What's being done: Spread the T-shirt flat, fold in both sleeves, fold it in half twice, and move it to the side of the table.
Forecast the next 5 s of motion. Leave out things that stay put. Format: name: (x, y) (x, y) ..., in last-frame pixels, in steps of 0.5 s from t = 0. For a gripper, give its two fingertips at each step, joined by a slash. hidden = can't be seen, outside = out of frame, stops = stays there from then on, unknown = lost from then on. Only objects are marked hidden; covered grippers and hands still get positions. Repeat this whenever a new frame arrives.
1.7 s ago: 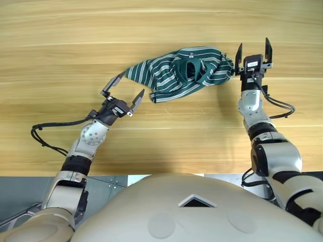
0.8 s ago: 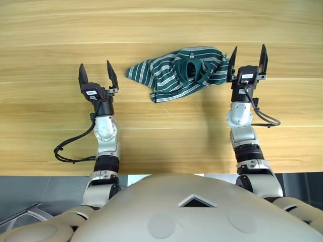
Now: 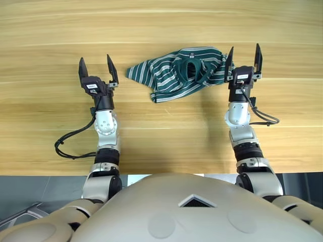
left gripper: (82, 57)/(107, 54) (107, 60)/(128, 66) (133, 63)/(149, 78) (149, 65)/(161, 85) (151, 66)/(161, 85) (149, 61)/(159, 79) (144, 55)/(156, 74) (143, 58)/(153, 75) (141, 56)/(148, 68) (144, 56)/(147, 61) (136, 65)/(138, 67)
right gripper: (233, 46)/(257, 43) (226, 55)/(249, 47) (220, 63)/(241, 51) (215, 68)/(235, 54) (214, 68)/(233, 54) (211, 68)/(230, 55) (208, 70)/(227, 57) (207, 70)/(225, 57) (207, 69)/(225, 57) (206, 68)/(225, 57) (204, 94)/(220, 80)

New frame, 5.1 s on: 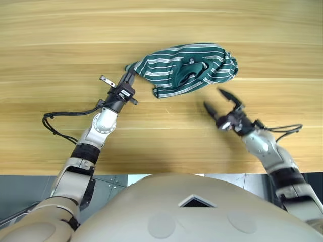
green striped T-shirt: (184, 68) (183, 68) (183, 68) (181, 68) (180, 66) (180, 64) (183, 40) (182, 33) (176, 53) (174, 62) (175, 61)
left gripper: (133, 68)/(136, 69) (131, 62)/(134, 64) (127, 61)/(130, 63) (123, 61)/(126, 63) (121, 56)/(124, 58) (120, 48)/(123, 50) outside outside (117, 89)/(119, 91) (113, 93)/(119, 99) (109, 88)/(121, 99)
right gripper: (204, 102)/(218, 88) (214, 84)/(226, 69) (223, 73)/(236, 59) (227, 70)/(237, 59) (231, 58)/(237, 51) (238, 39)/(241, 37) outside outside (228, 88)/(229, 86) (223, 96)/(228, 91) (206, 98)/(213, 89)

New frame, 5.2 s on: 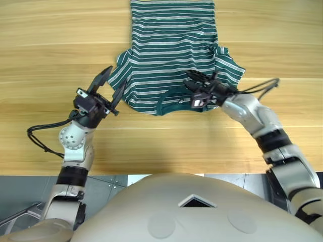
green striped T-shirt: (175, 60) (175, 70) (175, 74) (175, 74) (175, 74) (175, 74) (175, 74) (175, 74) (175, 74) (177, 73) (178, 73)
left gripper: (113, 66)/(127, 79) (110, 62)/(124, 75) (98, 83)/(108, 94) (96, 92)/(101, 103) (103, 84)/(107, 95) (109, 80)/(111, 90) (110, 82)/(111, 88) (110, 83)/(112, 85) (115, 81)/(117, 84) (131, 78)/(132, 82) (145, 84)/(149, 94)
right gripper: (184, 81)/(186, 71) (172, 95)/(172, 87) (173, 56)/(181, 44) (182, 25)/(196, 11) (192, 25)/(206, 11) (198, 24)/(212, 12) (199, 25)/(214, 12) (202, 26)/(217, 13) (204, 27)/(219, 14) (202, 29)/(215, 18) (198, 32)/(212, 20)

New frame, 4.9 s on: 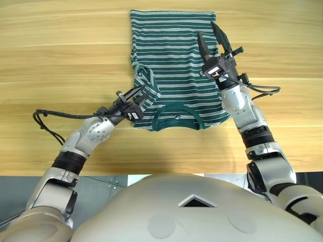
green striped T-shirt: (178, 73) (178, 73) (176, 75) (173, 77) (172, 78) (172, 78) (170, 77) (169, 76) (169, 76) (174, 79) (174, 79)
left gripper: (146, 85)/(149, 93) (141, 81)/(149, 99) (141, 79)/(154, 101) (140, 76)/(158, 102) (138, 76)/(159, 102) (139, 77)/(159, 104) (139, 75)/(159, 101) (141, 75)/(160, 100) (134, 73)/(153, 99) (106, 58)/(131, 82) (118, 83)/(131, 106)
right gripper: (198, 32)/(211, 21) (199, 29)/(212, 18) (212, 57)/(222, 46) (226, 86)/(231, 74) (232, 90)/(235, 82) (232, 80)/(234, 77) (219, 79)/(221, 76) (200, 83)/(202, 81) (196, 98)/(202, 85) (208, 102)/(213, 90) (226, 66)/(240, 50)

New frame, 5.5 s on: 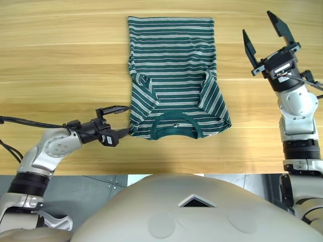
green striped T-shirt: (174, 79) (175, 79) (174, 80) (173, 81) (173, 81) (173, 81) (173, 81) (173, 82) (171, 63) (171, 52) (171, 51)
left gripper: (130, 107)/(132, 129) (137, 114)/(138, 133) (137, 122)/(137, 128) (134, 123)/(134, 126) (139, 122)/(139, 125) (139, 121)/(140, 125) (137, 120)/(137, 123) (129, 115)/(130, 118) (125, 62)/(127, 64) (121, 27)/(126, 31) (107, 11)/(119, 22)
right gripper: (243, 29)/(267, 11) (240, 32)/(263, 15) (242, 31)/(265, 14) (247, 110)/(254, 98) (224, 127)/(228, 113) (224, 122)/(226, 113) (224, 115)/(225, 113) (229, 101)/(230, 99) (222, 44)/(224, 42) (214, 16)/(221, 10) (201, 21)/(213, 4)

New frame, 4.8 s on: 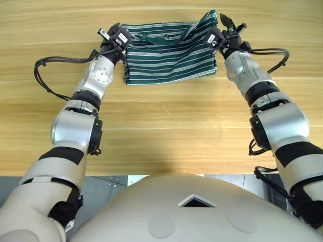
green striped T-shirt: (171, 51) (171, 51) (165, 61) (168, 70) (179, 74) (188, 77) (188, 77) (188, 77) (183, 84) (176, 99) (178, 108)
left gripper: (119, 23)/(127, 30) (79, 35)/(97, 39) (67, 43)/(90, 45) (97, 45)/(117, 53) (140, 58)/(153, 74) (168, 67)/(176, 88) (134, 57)/(149, 73) (126, 52)/(143, 67) (163, 69)/(169, 89) (153, 91)/(163, 110) (156, 100)/(167, 118)
right gripper: (210, 25)/(221, 13) (162, 51)/(164, 36) (140, 88)/(134, 77) (159, 76)/(159, 68) (185, 39)/(199, 30) (207, 9)/(231, 0) (212, 11)/(235, 0) (223, 16)/(242, 2) (209, 39)/(223, 22) (195, 58)/(202, 41) (195, 55)/(201, 39)

